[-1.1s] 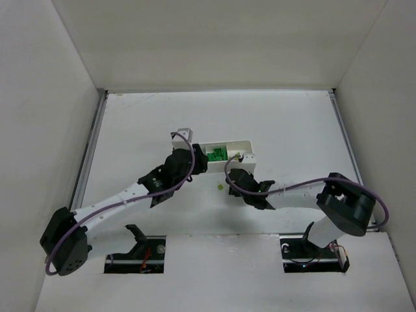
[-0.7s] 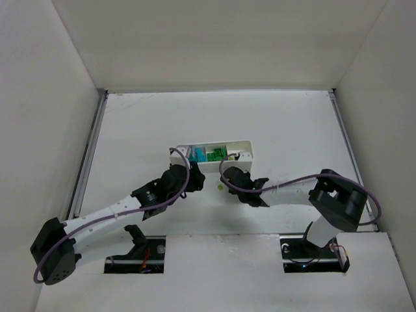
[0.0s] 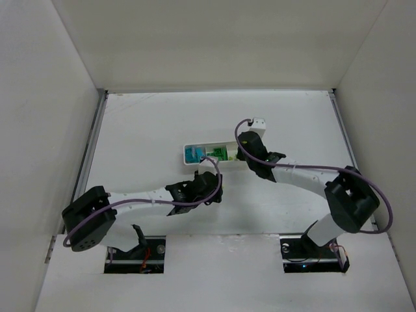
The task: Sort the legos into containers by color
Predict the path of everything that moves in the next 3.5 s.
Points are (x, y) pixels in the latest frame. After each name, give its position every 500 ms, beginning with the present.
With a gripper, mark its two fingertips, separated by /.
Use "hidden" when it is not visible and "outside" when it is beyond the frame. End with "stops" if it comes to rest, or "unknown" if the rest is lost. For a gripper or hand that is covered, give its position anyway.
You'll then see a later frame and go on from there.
robot's left gripper: (211, 189)/(222, 191) (215, 187)/(226, 189) (216, 185)/(225, 187) (218, 184)/(223, 186) (235, 150)/(241, 151) (234, 147)/(245, 150) (209, 138)/(222, 138) (149, 169)/(162, 163)
robot's right gripper: (240, 147)/(243, 148) (237, 142)/(246, 143) (244, 155)/(252, 156) (246, 158)/(254, 159) (258, 161)/(266, 163) (263, 162)/(271, 165) (269, 162)/(278, 166) (274, 162)/(284, 167)

